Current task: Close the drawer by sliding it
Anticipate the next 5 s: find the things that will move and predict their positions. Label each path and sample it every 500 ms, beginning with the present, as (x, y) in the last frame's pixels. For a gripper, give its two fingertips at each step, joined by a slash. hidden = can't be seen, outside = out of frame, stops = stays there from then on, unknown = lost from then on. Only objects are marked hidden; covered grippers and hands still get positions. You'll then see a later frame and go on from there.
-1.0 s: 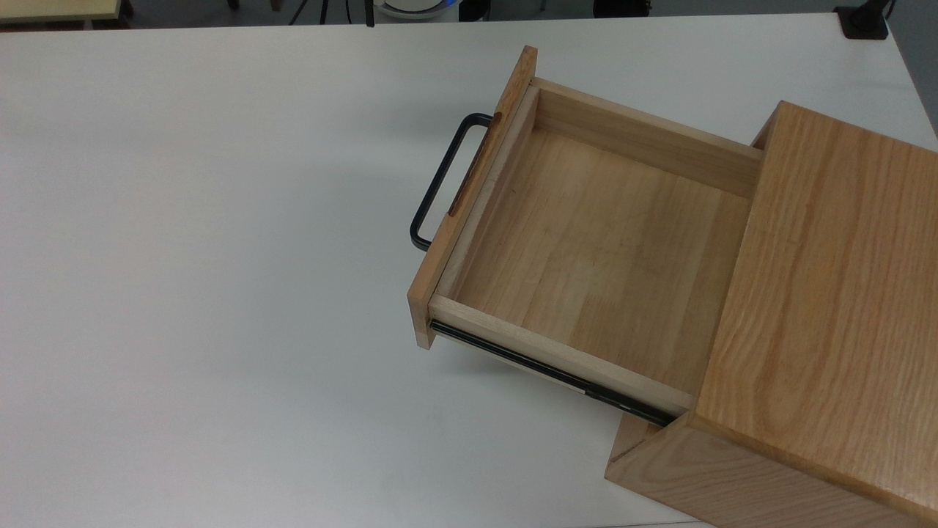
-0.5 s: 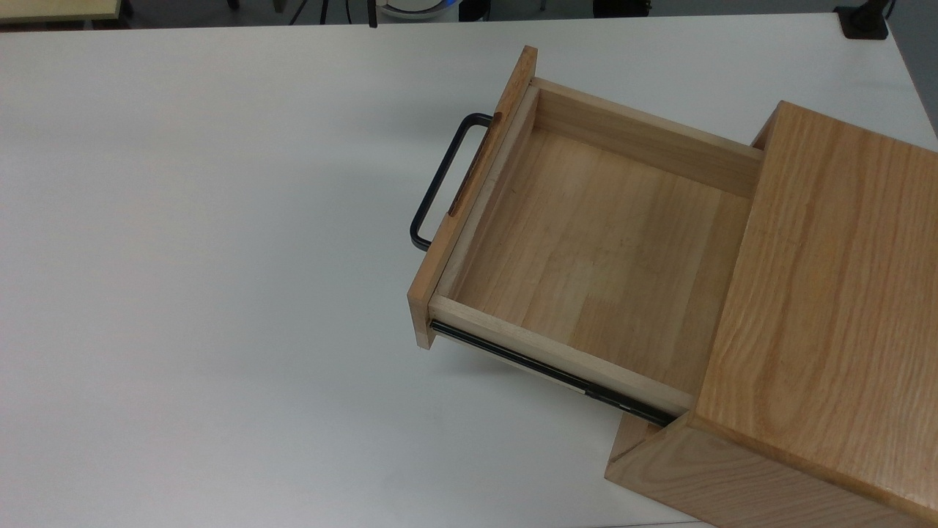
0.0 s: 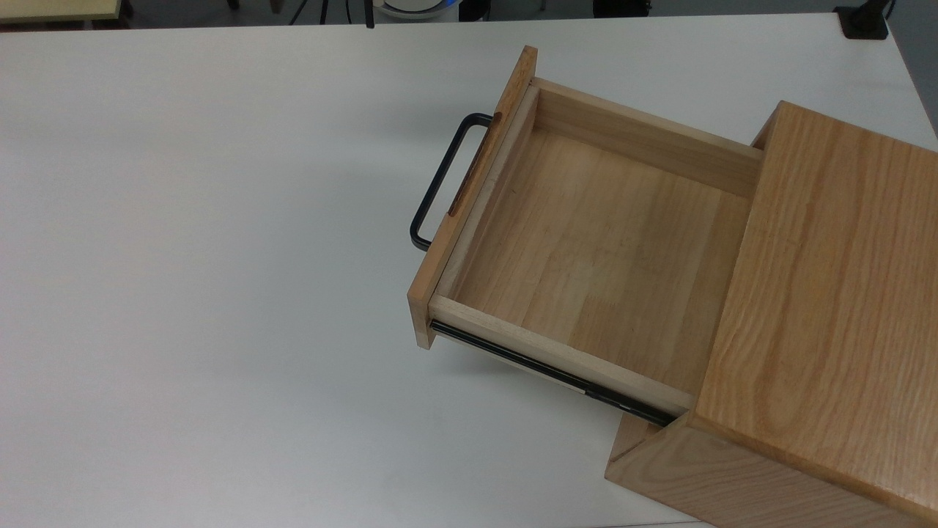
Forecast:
wooden drawer with black handle: (592, 246) (592, 246) (592, 246) (592, 246) (613, 253) (661, 269) (712, 286) (762, 304) (809, 320) (826, 326) (832, 329)
gripper: (285, 15)/(369, 27) (267, 71)/(348, 73) (311, 130)/(331, 134) (375, 190)/(375, 190) (400, 211)/(400, 211) (453, 239)/(453, 239) (503, 249)/(504, 249) (558, 276)/(558, 276) (619, 281)/(620, 281) (642, 286)/(642, 286) (557, 224)/(557, 224)

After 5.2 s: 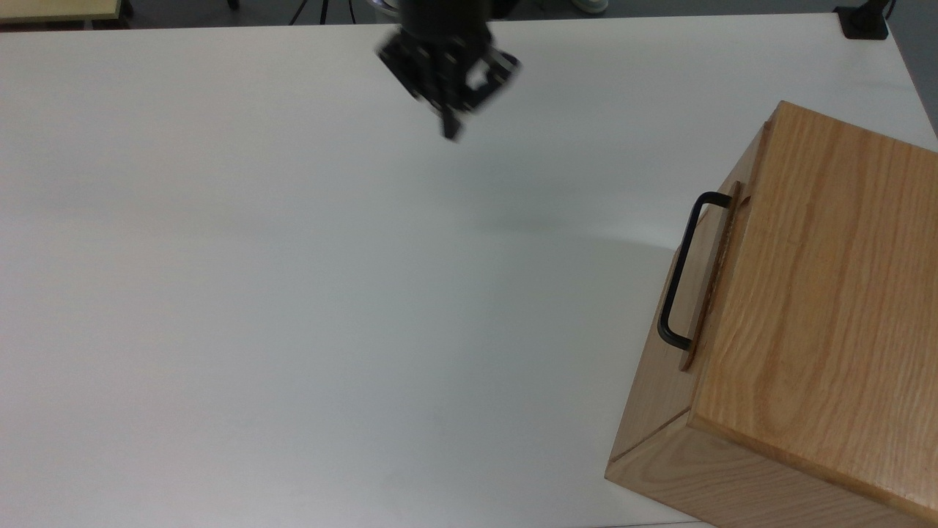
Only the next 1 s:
gripper: (452, 134)/(452, 134) (345, 38)/(347, 38) (319, 31)/(375, 32)

